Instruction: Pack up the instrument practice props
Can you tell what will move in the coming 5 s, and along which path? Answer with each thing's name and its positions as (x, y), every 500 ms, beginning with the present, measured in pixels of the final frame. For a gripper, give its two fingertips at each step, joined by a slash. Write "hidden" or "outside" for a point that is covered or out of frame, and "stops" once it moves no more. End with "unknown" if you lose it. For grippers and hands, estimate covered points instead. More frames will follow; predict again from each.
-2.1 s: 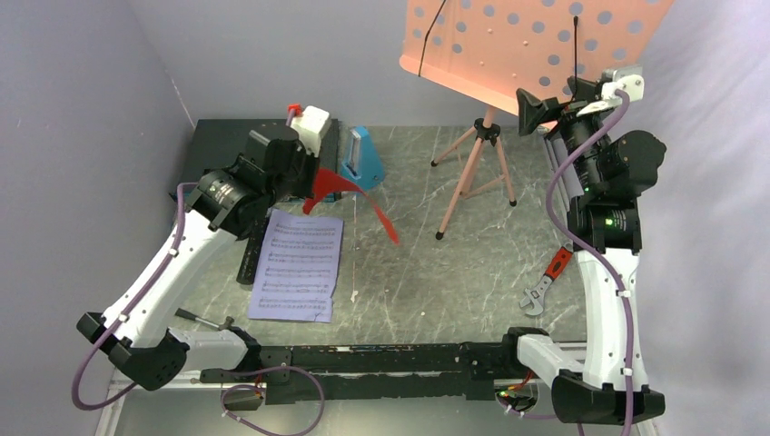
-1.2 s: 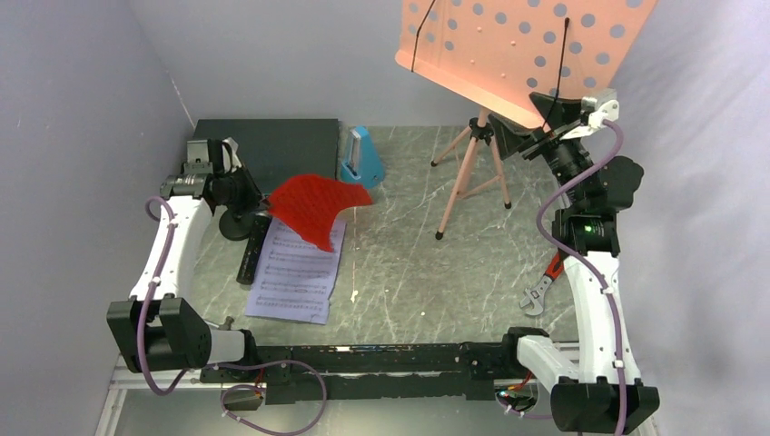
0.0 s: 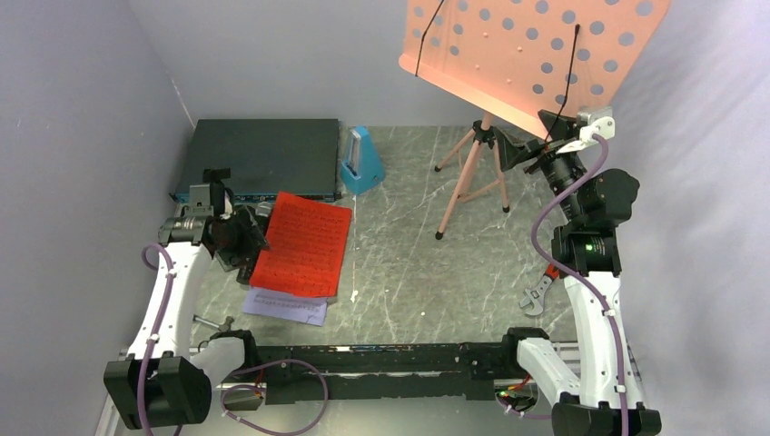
pink tripod music stand: (515, 79) (516, 79) (510, 86) (504, 90) (497, 88) stops
robot's left gripper: (249, 262)/(270, 249) (264, 230)/(294, 219) (326, 183)/(354, 186) (381, 143)/(406, 155) (422, 138)/(441, 158) (446, 115)/(460, 138) (468, 114)/(479, 136) (474, 119)/(477, 122) stops
robot's right gripper: (497, 126)/(539, 110) (501, 133)/(544, 119) (499, 155)/(541, 141) (490, 164)/(530, 147) (488, 160)/(528, 145) (484, 159)/(523, 143) (482, 160)/(521, 144) (495, 159)/(538, 148) (489, 176)/(531, 160) (446, 209)/(473, 202) (437, 204)/(449, 200)

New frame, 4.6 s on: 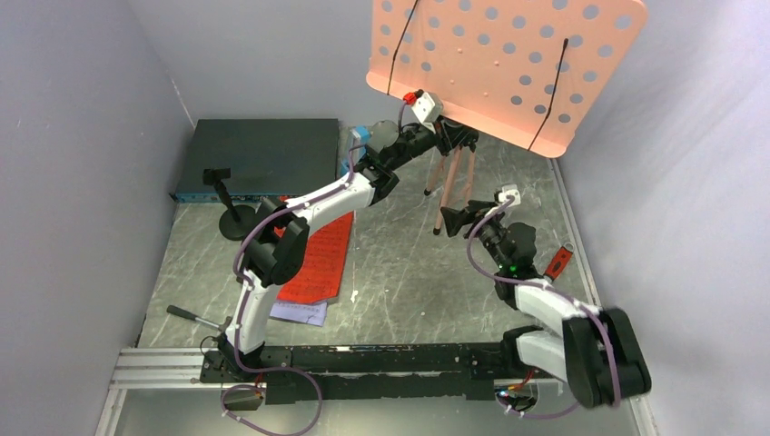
pink tripod music stand: (496, 88) (491, 94) (486, 101) (481, 105) (478, 111) (476, 114) (473, 113) (469, 113) (468, 120) (469, 142) (465, 172)
robot's left gripper: (473, 118)/(476, 122) (474, 119)/(477, 123) (466, 131)/(469, 135) (458, 151)/(462, 155) (454, 153)/(457, 156) (454, 158)/(457, 162) (452, 161)/(455, 165) (447, 166)/(450, 169) (444, 181)/(447, 184) (451, 197)/(455, 199) (452, 211)/(455, 212)
robot's right gripper: (442, 207)/(468, 200) (438, 197)/(445, 194) (436, 203)/(438, 203) (432, 209)/(444, 201) (425, 213)/(454, 197) (413, 203)/(438, 190) (409, 201)/(423, 192) (403, 209)/(416, 201) (396, 227)/(407, 222) (401, 239)/(411, 240) (406, 248)/(414, 254)

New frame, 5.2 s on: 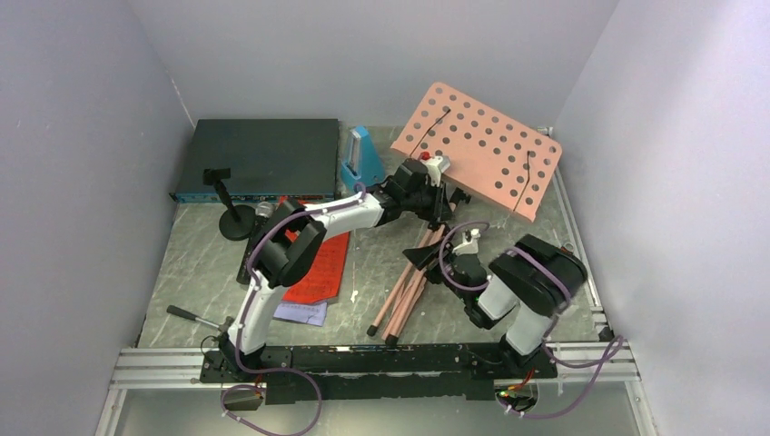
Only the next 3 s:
pink tripod music stand: (462, 184) (455, 192) (448, 199) (441, 207) stops
robot's left gripper: (449, 216)/(453, 217) (445, 219)/(448, 219) (429, 223)/(432, 223) (430, 224)/(434, 224) (425, 213)/(443, 216) (364, 184)/(395, 191) (230, 201)/(271, 203)
robot's right gripper: (405, 250)/(412, 257) (404, 248)/(408, 257) (425, 226)/(434, 246) (447, 222)/(462, 238) (481, 217)/(507, 228) (519, 213)/(553, 225) (557, 220)/(595, 235)

